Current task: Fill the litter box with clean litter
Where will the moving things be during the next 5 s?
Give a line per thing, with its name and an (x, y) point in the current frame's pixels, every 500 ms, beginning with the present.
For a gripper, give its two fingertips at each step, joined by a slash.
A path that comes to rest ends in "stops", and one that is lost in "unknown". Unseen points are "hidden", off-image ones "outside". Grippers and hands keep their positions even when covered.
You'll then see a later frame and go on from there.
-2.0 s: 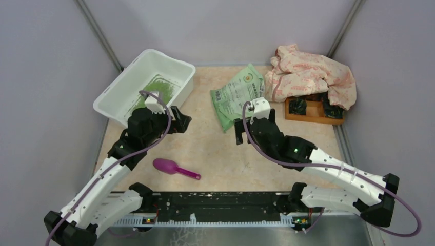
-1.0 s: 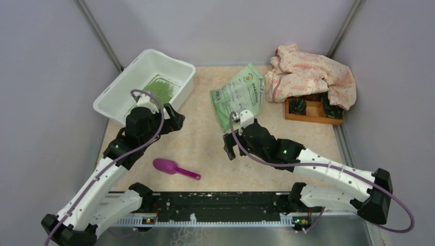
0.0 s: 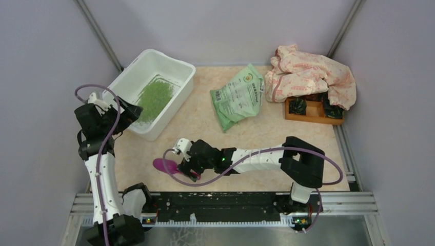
purple scoop: (175, 169) (175, 169) (183, 167) (203, 162) (224, 157) (237, 153) stops
robot's left gripper: (128, 119)/(141, 108) (132, 120)/(144, 110) (132, 120)/(144, 110) (132, 120)/(144, 110) (134, 119)/(145, 108) (136, 119)/(147, 108) (152, 118)/(164, 109) (150, 118)/(162, 109) (159, 118)/(171, 109) (169, 109)/(182, 102) (176, 107)/(189, 100)
robot's right gripper: (184, 174)/(192, 159) (173, 178)/(177, 164) (179, 173)/(181, 168) (200, 162)/(202, 159) (235, 153)/(238, 151) (233, 149)/(249, 141) (254, 99)/(270, 101) (250, 95)/(265, 97) (251, 94)/(253, 94) (253, 83)/(255, 83) (254, 81)/(257, 81)

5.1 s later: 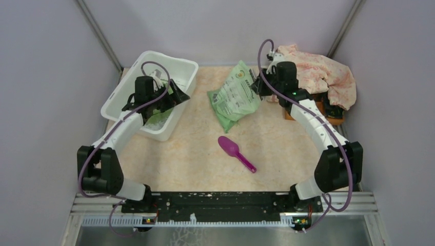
green litter bag: (235, 97) (235, 97) (235, 97) (235, 97) (235, 97) (235, 97) (235, 97) (235, 97) (234, 97) (230, 97) (217, 109)
black bag clip: (257, 84) (248, 135) (262, 146) (268, 147) stops
robot's left gripper: (177, 104)/(189, 97) (175, 97)/(187, 90) (174, 97)/(187, 90) (175, 98)/(187, 92) (172, 100)/(185, 94) (172, 100)/(185, 95) (172, 101)/(185, 95) (172, 101)/(185, 95) (172, 101)/(185, 95) (172, 101)/(185, 96) (168, 102)/(182, 96)
robot's right gripper: (251, 86)/(253, 86) (244, 138)/(246, 138) (256, 142)/(269, 142) (264, 113)/(273, 114) (254, 90)/(263, 90) (254, 88)/(262, 88) (257, 86)/(263, 87) (257, 87)/(262, 87) (254, 90)/(259, 90) (245, 95)/(245, 95) (213, 103)/(213, 103)

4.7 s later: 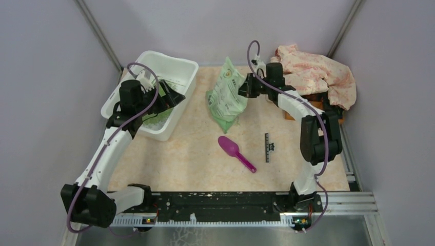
green litter bag: (227, 97) (208, 120) (205, 129) (211, 124) (212, 122) (212, 122) (212, 122) (212, 122) (209, 119) (206, 123) (203, 128)
robot's right gripper: (234, 94)/(234, 94) (207, 113)/(207, 113) (210, 132)/(210, 132) (223, 117)/(229, 112) (221, 121)/(226, 117) (224, 121)/(229, 117) (228, 120)/(232, 116) (224, 126)/(227, 122) (216, 112)/(216, 112) (204, 112)/(205, 112) (195, 138)/(195, 138)

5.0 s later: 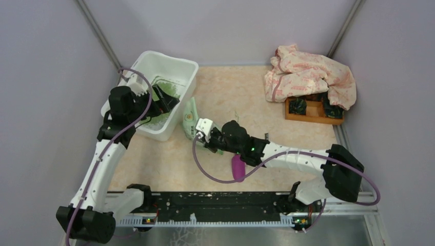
green litter bag: (203, 128) (202, 130) (204, 130) (205, 131) (205, 131) (205, 132) (203, 128) (203, 127) (202, 118) stops
robot's left gripper: (164, 104)/(178, 99) (186, 116)/(198, 112) (202, 129)/(216, 125) (203, 133)/(217, 127) (185, 134)/(198, 125) (183, 123)/(197, 114) (187, 125)/(201, 117) (186, 127)/(200, 118) (180, 103)/(196, 96) (174, 115)/(190, 109) (171, 121)/(186, 116)
robot's right gripper: (196, 139)/(196, 139) (199, 149)/(199, 148) (205, 148)/(205, 148) (210, 148)/(210, 148) (211, 142)/(212, 141) (208, 132)/(211, 129) (207, 136)/(210, 134) (208, 137)/(213, 134) (221, 110)/(231, 105) (234, 142)/(244, 138) (236, 142)/(240, 141)

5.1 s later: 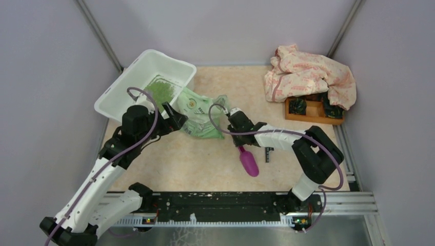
purple scoop: (246, 156) (235, 123) (217, 109) (211, 112) (212, 115) (213, 119) (216, 121) (217, 123) (220, 128) (222, 130) (223, 153)
robot's left gripper: (171, 122)/(186, 117) (192, 135)/(200, 134) (207, 130)/(209, 141) (208, 126)/(206, 140) (214, 122)/(213, 134) (218, 118)/(218, 130) (219, 117)/(221, 127) (218, 117)/(221, 129) (219, 117)/(221, 124) (222, 119)/(223, 122) (226, 136)/(227, 138)
robot's right gripper: (236, 141)/(239, 140) (235, 107)/(239, 105) (208, 87)/(210, 86) (205, 91)/(205, 89) (204, 95)/(205, 93) (206, 98)/(207, 97) (208, 101)/(209, 99) (209, 104)/(210, 102) (213, 110)/(213, 108) (215, 113)/(216, 111) (232, 120)/(238, 108)

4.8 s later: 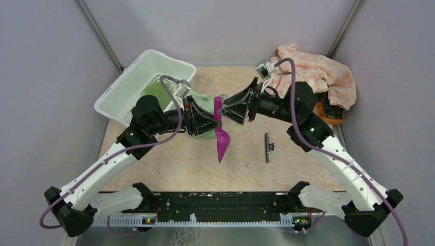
purple scoop: (221, 131) (226, 180) (214, 210) (211, 215) (213, 204) (216, 192) (218, 183) (217, 182) (215, 179) (222, 157) (234, 118)
robot's left gripper: (221, 121)/(222, 124) (234, 168)/(236, 172) (223, 202)/(222, 207) (220, 211)/(219, 216) (228, 194)/(227, 199) (231, 182)/(230, 186) (228, 180)/(228, 185) (227, 180)/(227, 184) (227, 170)/(226, 180) (213, 123)/(219, 140) (195, 103)/(210, 112)
robot's right gripper: (219, 109)/(224, 101) (245, 150)/(249, 136) (252, 180)/(252, 168) (258, 194)/(256, 184) (249, 188)/(248, 179) (238, 178)/(239, 170) (236, 177)/(237, 171) (233, 175)/(234, 169) (231, 171)/(232, 167) (236, 160)/(238, 157) (247, 108)/(251, 105)

